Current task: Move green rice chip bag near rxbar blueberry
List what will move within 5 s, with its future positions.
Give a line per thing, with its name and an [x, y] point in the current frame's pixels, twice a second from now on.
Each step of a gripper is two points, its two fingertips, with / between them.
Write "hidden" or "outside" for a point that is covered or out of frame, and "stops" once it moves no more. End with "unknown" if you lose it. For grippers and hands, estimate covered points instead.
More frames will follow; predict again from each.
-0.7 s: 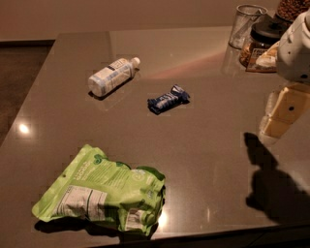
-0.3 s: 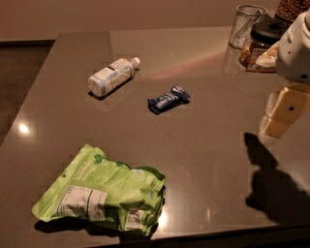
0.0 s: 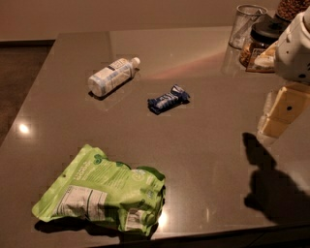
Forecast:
green rice chip bag: [103, 191] [103, 191] [103, 191] [103, 191] [103, 191] [103, 191] [103, 191] [111, 177] [120, 163] [133, 146] [156, 126]
robot gripper: [263, 142]/[256, 62] [243, 148]/[232, 68] [220, 165]/[205, 84] [195, 189]/[176, 104] [171, 212]/[147, 124] [159, 228]/[137, 140] [144, 233]/[133, 151] [146, 212]/[139, 152] [147, 191]/[145, 153] [154, 170]/[156, 146] [172, 146]/[174, 123]

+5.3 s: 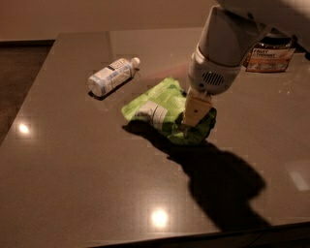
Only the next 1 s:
green rice chip bag: [171, 112] [186, 103] [195, 99]
robot gripper: [184, 131]/[187, 108] [196, 120]/[199, 99] [202, 115]/[206, 94]

